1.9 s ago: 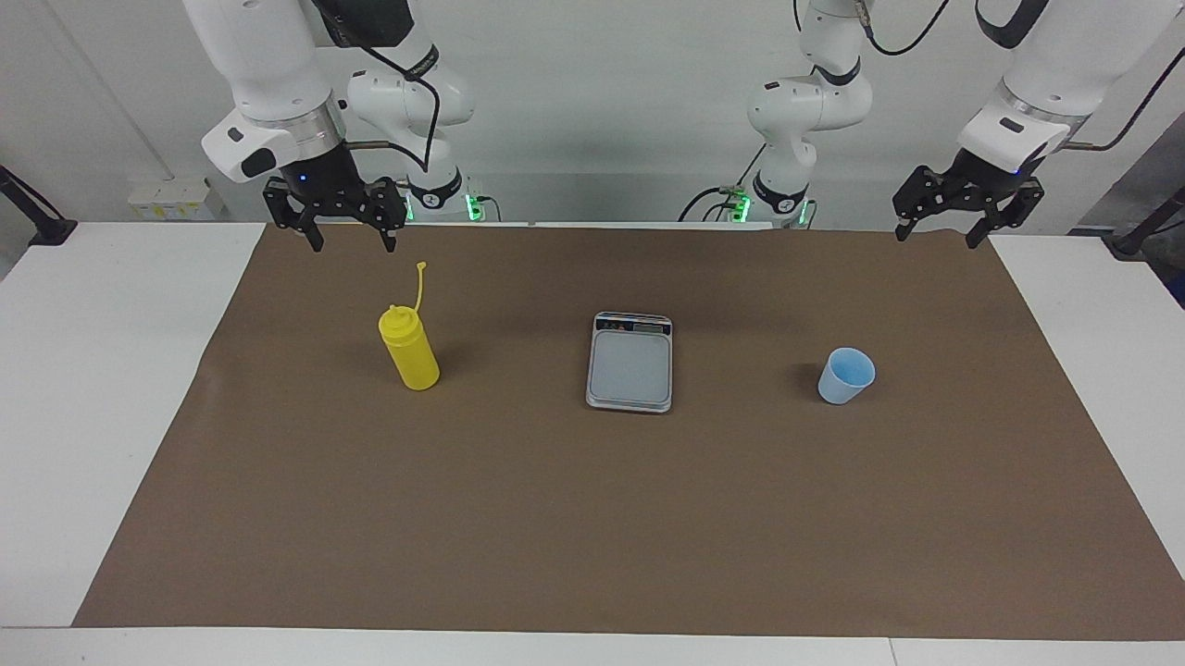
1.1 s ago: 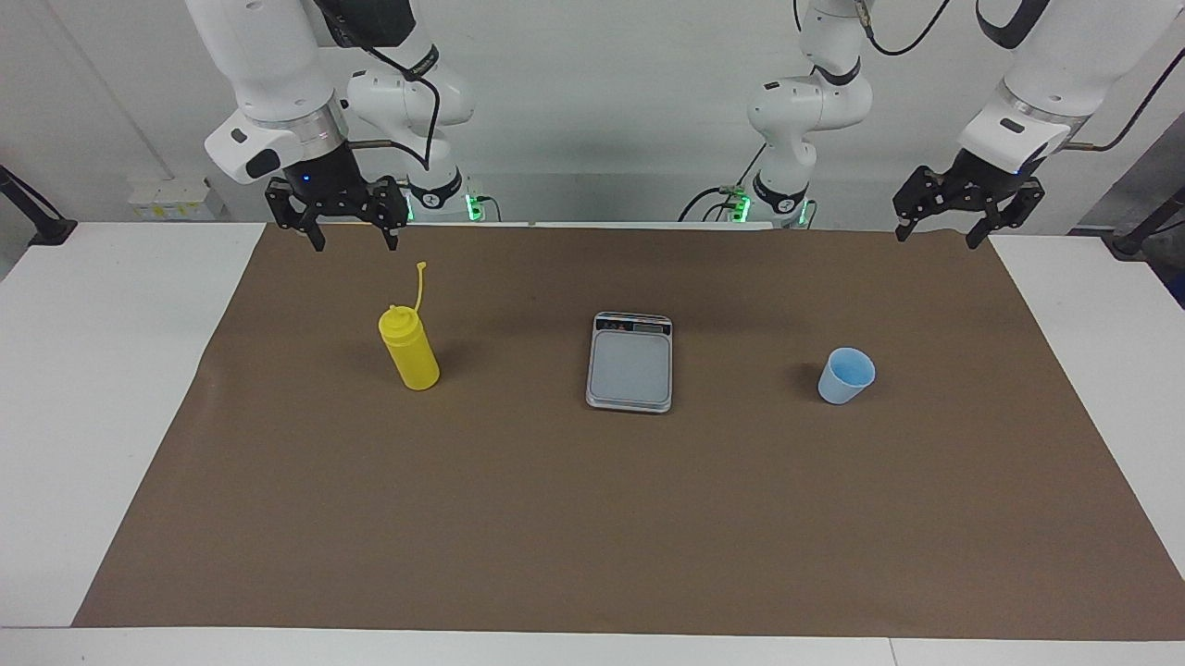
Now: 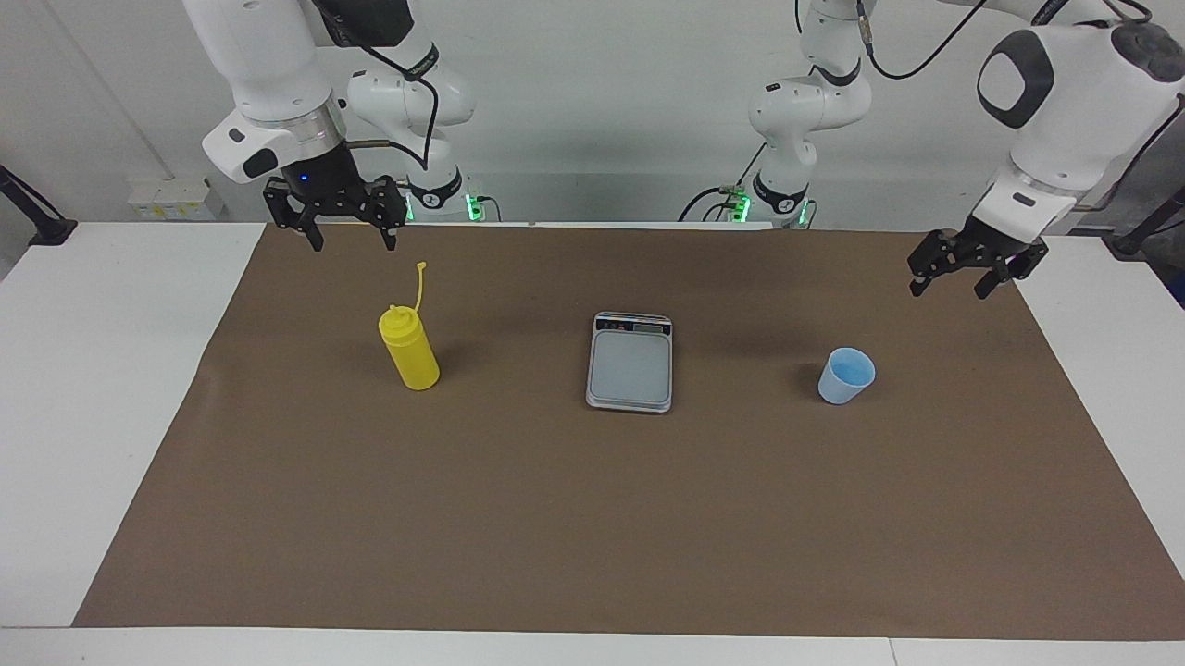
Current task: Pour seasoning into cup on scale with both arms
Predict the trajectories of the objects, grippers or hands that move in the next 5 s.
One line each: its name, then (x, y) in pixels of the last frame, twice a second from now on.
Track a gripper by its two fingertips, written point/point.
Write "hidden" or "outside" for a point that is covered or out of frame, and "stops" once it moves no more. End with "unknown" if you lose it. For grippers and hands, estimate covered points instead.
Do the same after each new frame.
light blue cup: (846, 376) (846, 376) (846, 376) (846, 376) (843, 376) (840, 358) (758, 340) (673, 331) (641, 346) (629, 356) (634, 363)
robot's left gripper: (921, 293)/(981, 294) (889, 357)/(938, 349) (859, 372)/(903, 361) (845, 381)/(888, 370) (850, 384)/(861, 383) (867, 367)/(869, 367) (778, 350)/(780, 350) (684, 341)/(686, 341) (649, 356)/(650, 355) (647, 364)/(649, 363) (642, 369)/(670, 367)
robot's right gripper: (321, 245)/(389, 245) (321, 245)/(389, 245) (321, 245)/(389, 245) (321, 245)/(389, 245) (321, 245)/(389, 245) (321, 245)/(389, 245) (321, 245)/(389, 245) (321, 245)/(389, 245) (319, 245)/(387, 245) (296, 260)/(348, 276) (310, 280)/(332, 316)

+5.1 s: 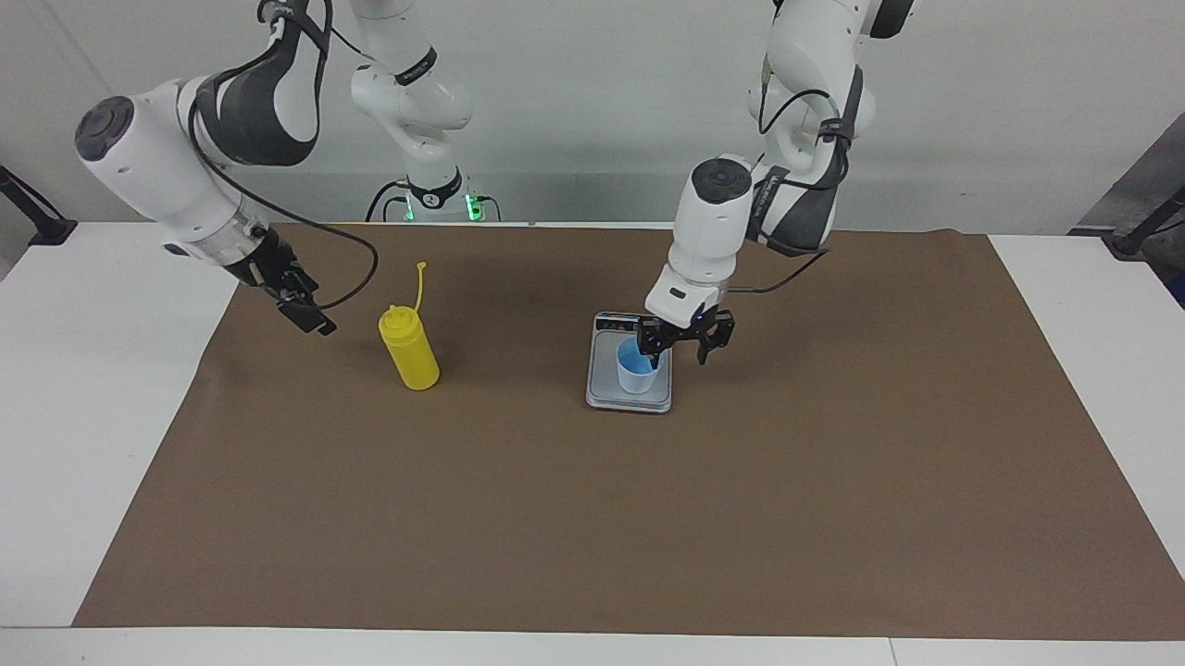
yellow squeeze bottle: (409, 348) (409, 348) (410, 348) (425, 342) (460, 335) (483, 336) (508, 350) (530, 371) (555, 383) stops
robot's left gripper: (655, 369)/(694, 365) (744, 346)/(801, 341) (827, 308)/(890, 311) (874, 264)/(940, 267) (891, 245)/(956, 249) stops
robot's right gripper: (313, 290)/(330, 328) (357, 330)/(364, 370) (397, 329)/(396, 371) (419, 327)/(420, 359) (460, 331)/(459, 356) (475, 325)/(476, 350) (500, 336)/(499, 362) (516, 359)/(517, 386) (544, 369)/(551, 394) stops

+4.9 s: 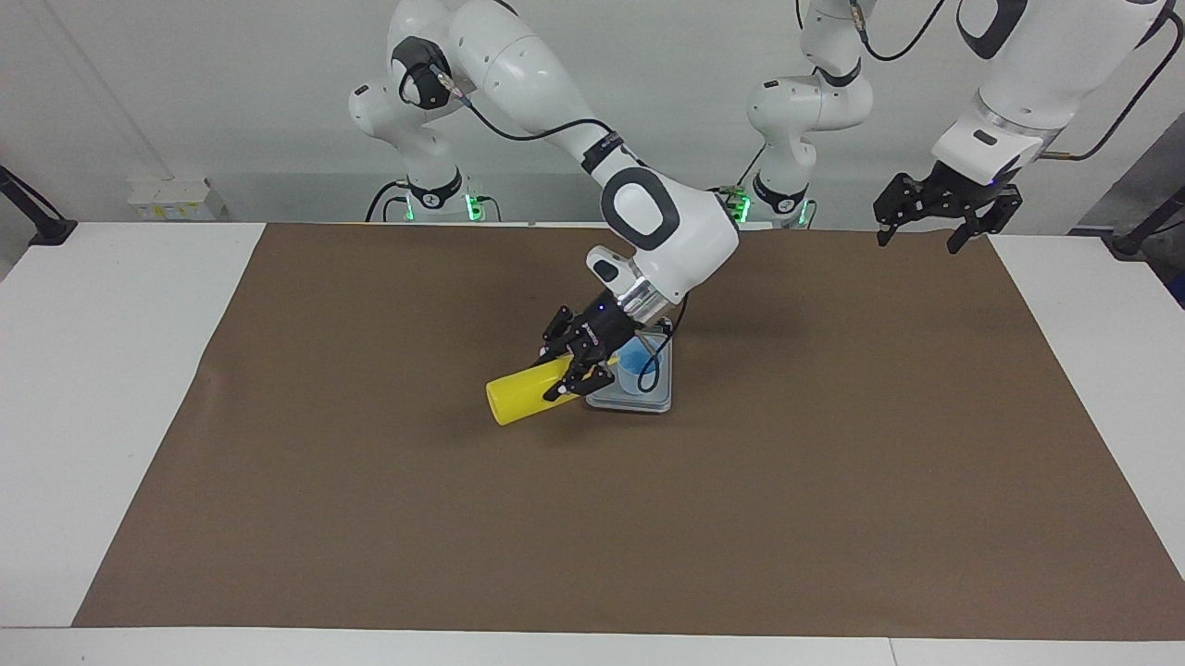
yellow squeeze bottle: (546, 385) (556, 380) (554, 378) (552, 379) (552, 379) (537, 377) (496, 355) (488, 345) (459, 339) (418, 343) (401, 344)
robot's right gripper: (535, 373)/(547, 397) (544, 368)/(559, 392) (542, 364)/(559, 387) (541, 366)/(558, 389) (541, 366)/(558, 389) (529, 363)/(542, 386) (486, 340)/(489, 367) (475, 324)/(477, 352) (451, 333)/(451, 360) (406, 337)/(405, 361) (397, 326)/(396, 369)

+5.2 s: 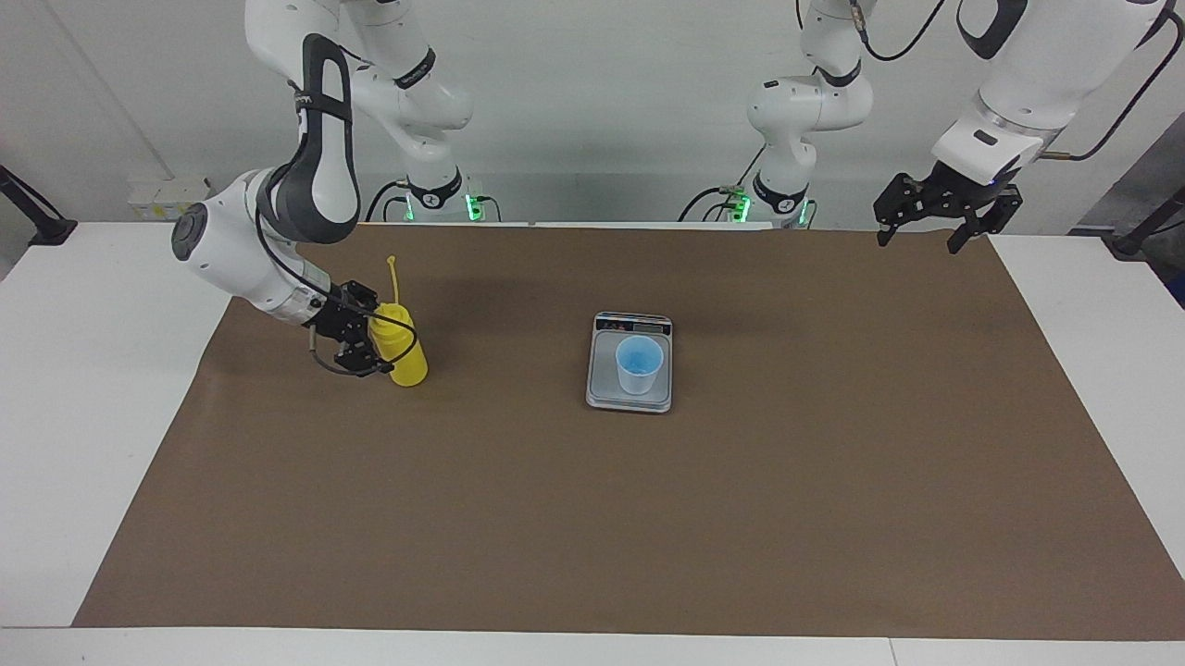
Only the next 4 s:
robot's right gripper: (388, 325)/(389, 368) (346, 311)/(360, 347) (319, 291)/(367, 304) (339, 269)/(404, 276) (342, 241)/(410, 246) (343, 241)/(410, 244) (340, 242)/(406, 244) (335, 240)/(401, 242) (331, 239)/(397, 241)

